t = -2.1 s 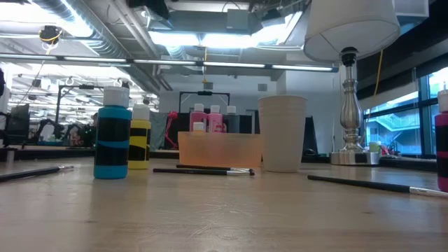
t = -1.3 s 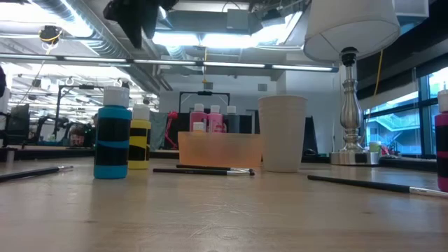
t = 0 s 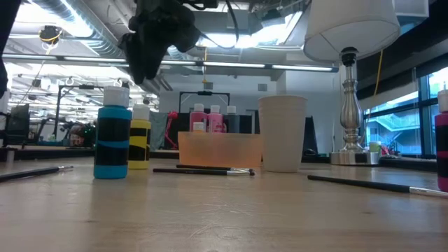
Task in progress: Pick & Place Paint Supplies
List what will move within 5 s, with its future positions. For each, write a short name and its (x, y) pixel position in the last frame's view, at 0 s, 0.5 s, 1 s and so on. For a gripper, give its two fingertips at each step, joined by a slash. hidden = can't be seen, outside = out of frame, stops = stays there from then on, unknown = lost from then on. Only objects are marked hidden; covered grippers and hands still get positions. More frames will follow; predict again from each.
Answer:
robot's left gripper: (137, 85)/(147, 80) (141, 86)/(150, 82) (137, 95)/(145, 93) (141, 97)/(150, 93) (141, 97)/(150, 93) (143, 101)/(151, 98) (143, 103)/(150, 101) (138, 111)/(146, 108) stops

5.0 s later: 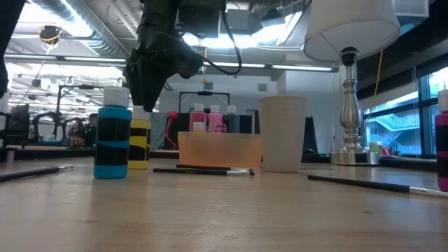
yellow paint bottle with black stripes: (139, 137) (139, 137) (139, 137) (139, 137) (140, 137) (140, 132) (149, 108) (168, 70) (182, 73) (195, 100) (201, 113)
robot's left gripper: (139, 114)/(146, 112) (139, 114)/(146, 112) (138, 117)/(145, 116) (137, 122)/(145, 121) (139, 121)/(144, 120) (143, 120)/(146, 119) (140, 94)/(142, 92) (165, 58)/(167, 54) (177, 62)/(181, 60) (192, 88)/(195, 85) (199, 101)/(201, 99)

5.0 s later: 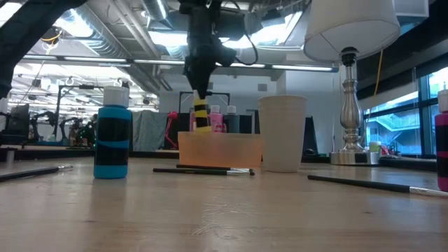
yellow paint bottle with black stripes: (201, 113) (197, 123) (197, 134) (196, 136) (197, 137) (195, 142) stops
robot's left gripper: (199, 101)/(201, 99) (197, 111)/(198, 110) (196, 123)/(197, 123) (195, 124)/(196, 124) (198, 125)/(198, 124) (194, 132)/(195, 131) stops

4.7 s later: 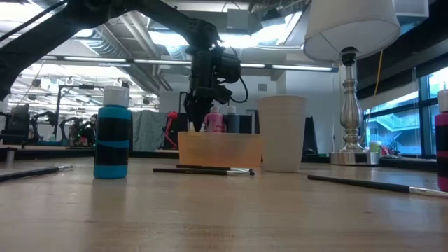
robot's left gripper: (193, 134)/(196, 133) (192, 130)/(195, 130) (190, 128)/(192, 129) (185, 126)/(187, 127) (178, 88)/(181, 89) (171, 30)/(175, 23) (155, 8)/outside (123, 16)/(136, 10) (68, 53)/(86, 54) (66, 111)/(84, 112) (58, 145)/(78, 147)

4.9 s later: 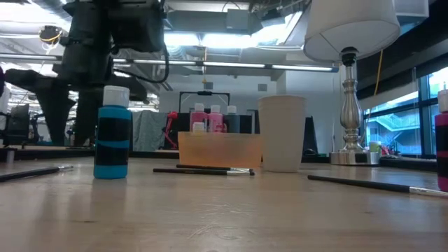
robot's left gripper: (57, 143)/(77, 145) (62, 148)/(82, 149) (60, 157)/(80, 158) (56, 162)/(76, 163) (59, 162)/(79, 164) (60, 163)/(80, 164) (58, 163)/(79, 164) (50, 176)/(72, 176) (50, 175)/(71, 176) (54, 175)/(66, 176) (60, 176)/(62, 176)

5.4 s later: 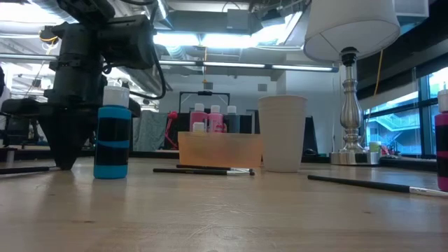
black paintbrush: (25, 170) (45, 156) (81, 94) (142, 29) hidden hidden hidden hidden hidden hidden hidden
robot's left gripper: (62, 175)/(62, 175) (90, 152)/(90, 152) (100, 106)/(100, 106) (160, 23)/(160, 23) outside outside outside outside outside outside outside

